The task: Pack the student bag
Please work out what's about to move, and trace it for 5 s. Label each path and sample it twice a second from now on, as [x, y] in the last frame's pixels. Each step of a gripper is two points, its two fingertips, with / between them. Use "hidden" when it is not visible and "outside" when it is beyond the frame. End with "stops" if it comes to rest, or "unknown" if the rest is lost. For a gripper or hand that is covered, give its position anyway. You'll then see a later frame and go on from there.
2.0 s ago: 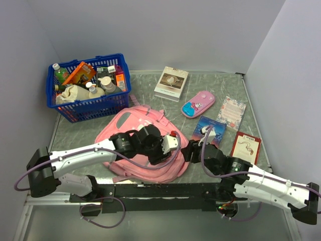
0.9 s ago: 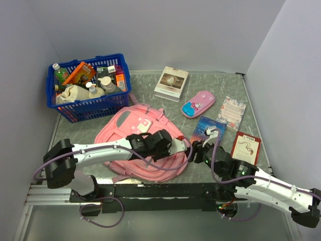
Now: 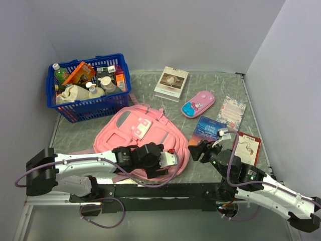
pink backpack: [141, 143] [141, 143] [136, 144] [134, 146] stops
robot's left gripper: [158, 157]/[160, 172] [161, 165]/[161, 166] [152, 148]/[152, 148] [141, 156]/[141, 156] [141, 157]/[141, 157] [141, 158]/[141, 158] [141, 159]/[141, 159] stops
robot's right gripper: [188, 146]/[198, 145] [188, 146]/[198, 145] [178, 145]/[187, 139] [161, 152]/[167, 142] [159, 158]/[164, 150] [155, 157]/[159, 150] [153, 158]/[155, 154] [156, 156]/[156, 156] [165, 153]/[165, 153] [161, 157]/[166, 151] [156, 160]/[160, 154]

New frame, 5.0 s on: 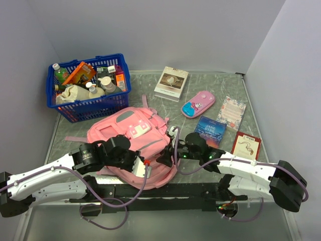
pink backpack: [133, 147] [133, 147] [136, 146] [139, 146] [141, 146] [137, 147] [141, 148] [143, 146] [144, 144] [143, 145] [142, 147]
robot's left gripper: [143, 161]/[143, 161] [143, 161]/[143, 161] [146, 158]/[146, 158] [146, 159]/[146, 159] [148, 159]/[148, 159] [144, 162]/[144, 162] [146, 165]/[146, 165] [143, 155]/[137, 170] [167, 154]/[163, 170] [162, 150]/[162, 165] [160, 153]/[160, 153]
robot's right gripper: [156, 160]/[160, 154] [153, 159]/[155, 157] [161, 156]/[161, 156] [171, 152]/[171, 152] [175, 144]/[175, 144] [167, 135]/[172, 133] [175, 128]/[180, 127] [174, 142]/[179, 140] [178, 142]/[183, 141] [183, 130]/[190, 130] [181, 129]/[187, 129]

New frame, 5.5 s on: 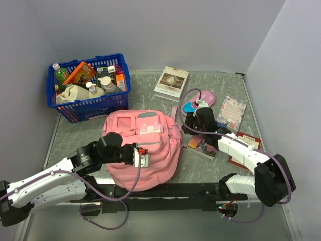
pink backpack: [141, 148] [139, 149] [138, 149] [137, 148] [137, 148] stops
robot's left gripper: [147, 152]/[147, 152] [144, 159]/[144, 159] [142, 161]/[142, 161] [140, 156]/[140, 156] [138, 157]/[138, 157] [136, 160]/[136, 160] [134, 160]/[134, 160] [135, 161]/[135, 161] [138, 160]/[138, 160] [136, 159]/[136, 159] [135, 159]/[135, 159]
robot's right gripper: [182, 127]/[188, 127] [179, 136]/[185, 136] [168, 139]/[172, 138] [167, 142]/[169, 142] [166, 145]/[172, 142] [161, 148]/[167, 143] [160, 147]/[163, 143] [164, 142]/[164, 142] [168, 145]/[168, 145] [165, 144]/[170, 138] [164, 145]/[168, 139]

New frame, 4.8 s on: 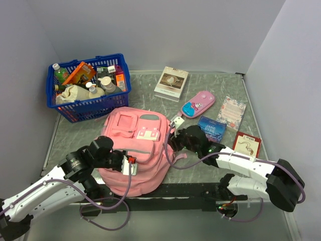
robot's right gripper: [166, 141]/[171, 136] [163, 147]/[167, 142] [162, 148]/[165, 144] [162, 148]/[166, 143] [167, 139]/[167, 139] [168, 144]/[171, 141] [162, 147]/[168, 140] [162, 148]/[163, 147] [164, 144]/[164, 144] [162, 148]/[167, 143] [158, 151]/[161, 146]

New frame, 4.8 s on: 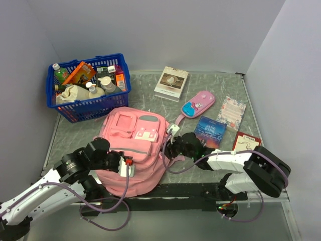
pink backpack: [133, 150] [133, 150] [134, 150] [136, 149] [140, 149] [143, 148] [141, 148] [138, 150] [138, 149] [138, 147] [139, 146]
robot's left gripper: [131, 159]/[131, 159] [130, 159]/[130, 159] [134, 159]/[134, 159] [134, 157]/[134, 157] [138, 161]/[138, 161] [143, 157]/[143, 157] [140, 155]/[140, 155] [129, 159]/[129, 159] [127, 160]/[127, 160] [127, 158]/[127, 158] [130, 158]/[130, 158]
robot's right gripper: [160, 150]/[165, 144] [159, 149]/[160, 148] [165, 147]/[166, 147] [165, 146]/[166, 146] [169, 148]/[169, 148] [165, 160]/[165, 160] [165, 156]/[178, 146] [166, 152]/[178, 142] [160, 152]/[168, 143] [159, 150]/[160, 148] [162, 152]/[163, 150]

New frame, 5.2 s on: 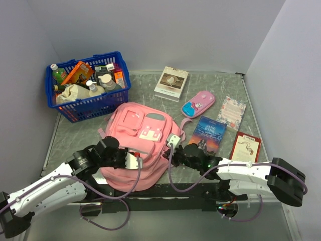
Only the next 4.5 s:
pink backpack: [140, 146] [142, 145] [145, 144] [147, 144] [148, 144] [148, 144] [148, 143] [148, 142] [147, 142] [145, 143]
robot's left gripper: [132, 157]/[132, 157] [138, 156]/[138, 156] [142, 154]/[142, 154] [142, 151]/[142, 151] [149, 153]/[149, 153] [151, 153]/[151, 153] [158, 143]/[158, 143] [152, 145]/[152, 145] stops
robot's right gripper: [163, 155]/[164, 154] [161, 161]/[162, 159] [159, 165]/[160, 163] [156, 159]/[158, 157] [162, 166]/[163, 165] [146, 168]/[147, 167] [133, 174]/[133, 174] [169, 134]/[185, 128] [203, 101]/[216, 110] [198, 93]/[208, 104]

